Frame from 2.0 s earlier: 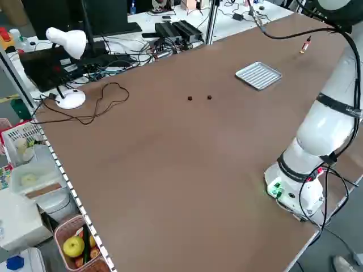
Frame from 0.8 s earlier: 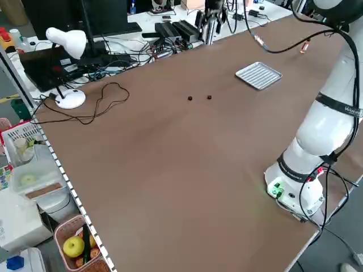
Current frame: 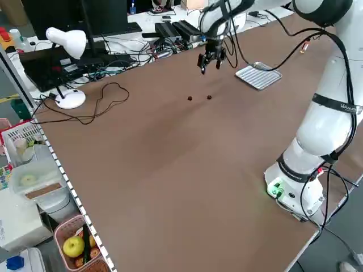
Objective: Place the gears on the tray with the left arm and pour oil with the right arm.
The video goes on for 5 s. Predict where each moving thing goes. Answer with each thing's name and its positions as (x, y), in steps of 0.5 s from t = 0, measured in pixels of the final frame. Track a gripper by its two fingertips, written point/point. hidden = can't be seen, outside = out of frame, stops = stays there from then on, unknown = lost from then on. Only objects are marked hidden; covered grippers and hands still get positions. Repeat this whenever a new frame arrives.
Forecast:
small black gear: (209, 97) (209, 97) (209, 97) (209, 97) (209, 97) (209, 97) (209, 97) (209, 97) (209, 97) (221, 86) (233, 75)
left gripper: (203, 74)/(218, 69) (205, 84)/(218, 78) (205, 92)/(218, 87) (205, 96)/(217, 91) (203, 98)/(215, 93) (202, 100)/(214, 95) (204, 100)/(213, 96) (206, 99)/(212, 97) (207, 99)/(211, 97) (219, 88)/(223, 86) (232, 77)/(235, 75)

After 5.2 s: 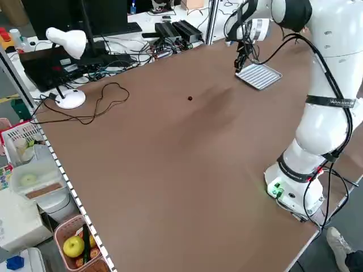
small black gear: (238, 71) (250, 71) (261, 73) (261, 77) stops
left gripper: (237, 72)/(239, 70) (249, 72)/(252, 71) (259, 74)/(262, 72) (257, 78)/(260, 76) (241, 77)/(247, 73) (226, 75)/(235, 69) (211, 79)/(223, 73) (198, 88)/(211, 82) (184, 96)/(199, 91) (183, 98)/(195, 94) (185, 99)/(194, 96)

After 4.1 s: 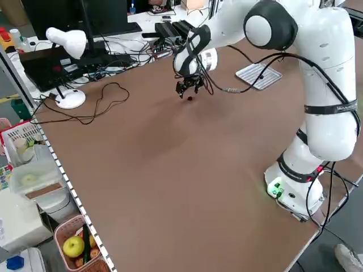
small black gear: (190, 99) (190, 99) (190, 99) (190, 99) (211, 83) (232, 68) (244, 65) (250, 70) (257, 74) stops
left gripper: (181, 98)/(196, 93) (183, 99)/(195, 95) (185, 99)/(193, 96) (187, 100)/(192, 98) (209, 85)/(212, 83) (230, 70)/(233, 68) (243, 66)/(246, 64) (249, 71)/(252, 69) (256, 76)/(258, 73) (245, 71)/(250, 67) (229, 63)/(237, 58)

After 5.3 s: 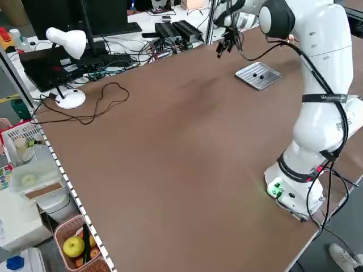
small oil bottle: (292, 39) hidden hidden hidden (278, 48) (278, 51) (278, 53) (278, 56) (286, 47) (294, 39) (301, 33)
left gripper: (219, 58)/(229, 52) (204, 55)/(216, 48) (192, 51)/(206, 43) (185, 45)/(201, 38) (178, 39)/(196, 33) (176, 30)/(196, 27) (174, 20)/(195, 20) (172, 11)/(195, 14) (172, 11)/(194, 15) stops
right gripper: (289, 39)/(294, 40) outside outside outside (276, 46)/(280, 52) (276, 49)/(280, 54) (275, 51)/(280, 56) (275, 54)/(280, 59) (283, 47)/(288, 49) (291, 39)/(296, 40) (299, 33)/(304, 32)

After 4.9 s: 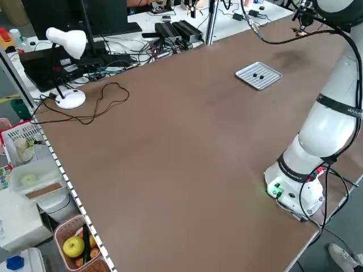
small oil bottle: (300, 33) (307, 33) (314, 33) (315, 38) (315, 42) (314, 45) (313, 47) stops
right gripper: (297, 33)/(303, 32) (304, 33)/(310, 33) (311, 32)/(316, 33) (313, 36)/(318, 38) (313, 40)/(319, 42) (312, 43)/(318, 44) (311, 45)/(317, 46) (310, 45)/(317, 48) (309, 45)/(318, 48) (308, 44)/(320, 49) (313, 28)/(325, 33)

